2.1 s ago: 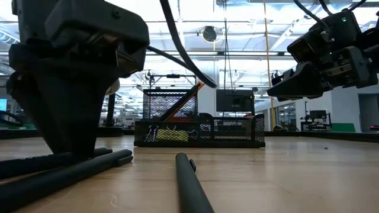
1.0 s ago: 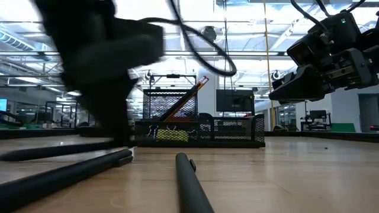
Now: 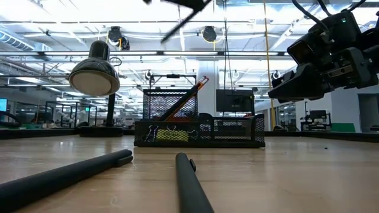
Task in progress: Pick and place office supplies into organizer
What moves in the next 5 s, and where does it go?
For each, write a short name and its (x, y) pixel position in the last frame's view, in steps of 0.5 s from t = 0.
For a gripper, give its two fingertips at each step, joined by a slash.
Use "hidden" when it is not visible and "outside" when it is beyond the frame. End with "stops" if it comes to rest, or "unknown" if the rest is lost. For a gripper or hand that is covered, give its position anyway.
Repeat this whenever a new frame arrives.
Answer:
black pen: (188, 18) (183, 47) (177, 75) (175, 96) (176, 107) (176, 111) stops
robot's left gripper: (200, 12)/(201, 11) (197, 37)/(198, 36) (190, 66)/(190, 65) (189, 88)/(190, 87) (190, 92)/(191, 91) (188, 90)/(192, 86) (192, 37)/(197, 27) (167, 54)/(184, 39) (112, 115)/(132, 113) (109, 121)/(141, 118) (111, 150)/(151, 149)
robot's right gripper: (265, 106)/(265, 106) (265, 105)/(265, 105) (263, 97)/(262, 97) (261, 91)/(261, 91) (261, 91)/(261, 91) (261, 92)/(261, 92) (262, 94)/(262, 94) (263, 99)/(263, 99) stops

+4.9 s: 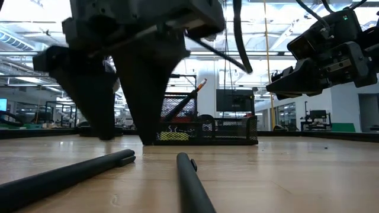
black pen: (63, 177) (63, 177) (68, 167) (90, 130) (138, 46) (192, 39) (207, 57) (198, 62) (186, 67) (175, 89) (173, 107)
robot's left gripper: (112, 138)/(150, 137) (93, 179)/(128, 181) (102, 183)/(109, 184) (124, 139)/(128, 140) (163, 33)/(165, 33) (203, 36)/(205, 35) (220, 41)/(220, 40) (206, 31)/(206, 30) (200, 52)/(200, 51) (185, 76)/(185, 75) (186, 98)/(186, 97)

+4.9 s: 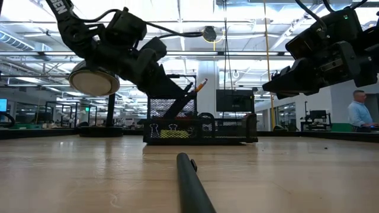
black pen: (192, 186) (192, 186) (192, 186) (192, 186) (192, 186) (192, 186) (192, 186) (192, 186) (162, 190) (41, 207) hidden
robot's left gripper: (185, 96)/(185, 95) (187, 97)/(187, 96) (187, 95)/(188, 91) (196, 81)/(201, 78) (165, 33)/(174, 18) (256, 8)/outside (351, 0)/outside (313, 80)/(314, 79) (272, 138)/(273, 138) outside (123, 175)/(123, 175)
robot's right gripper: (260, 99)/(260, 99) (260, 99)/(260, 99) (260, 99)/(260, 100) (260, 100)/(260, 100) (264, 104)/(263, 104) (275, 100)/(274, 100) (271, 87)/(271, 87) (273, 93)/(273, 93) (276, 102)/(275, 102) stops

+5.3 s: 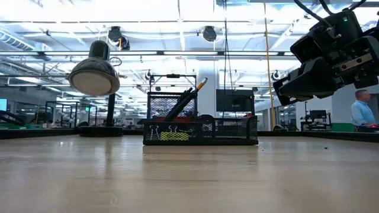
black pen: hidden hidden hidden hidden hidden (46, 164) (59, 163) (59, 163) (59, 163) (60, 164) (66, 166)
robot's left gripper: outside outside outside outside outside (53, 163)/(53, 163) (73, 118)/(73, 119) (96, 107)/(119, 105) (91, 118)/(107, 119) (61, 178)/(66, 196) (68, 193)/(69, 196)

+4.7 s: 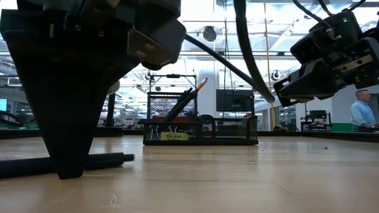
black pen: (62, 164) (69, 166) (151, 65) (172, 31) (181, 18) (178, 59) (178, 72) (176, 92) (179, 102) (174, 108) (173, 110)
robot's left gripper: (62, 185)/(66, 200) (80, 189)/(80, 190) (179, 60)/(180, 60) (190, 13)/(191, 12) (188, 3)/(189, 1) (186, 47)/(186, 46) (185, 59)/(185, 59) (185, 84)/(185, 84) (186, 97)/(187, 96) (186, 98)/(187, 96) (161, 80)/(163, 78)
robot's right gripper: (277, 105)/(276, 105) (277, 105)/(276, 106) (277, 106)/(277, 107) (277, 106)/(277, 106) (276, 105)/(276, 105) (273, 96)/(273, 96) (264, 74)/(263, 74) (262, 68)/(262, 68) stops

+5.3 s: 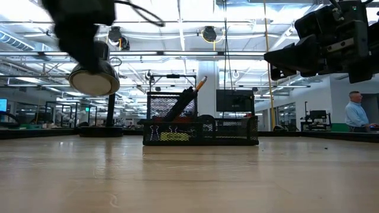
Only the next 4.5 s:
red-handled scissors: hidden hidden hidden hidden hidden hidden hidden (175, 17) (188, 22) (176, 47)
robot's left gripper: (104, 77)/(107, 74) (12, 95)/(18, 92) outside outside outside outside (114, 17)/(115, 16) outside outside (181, 23)/(181, 22)

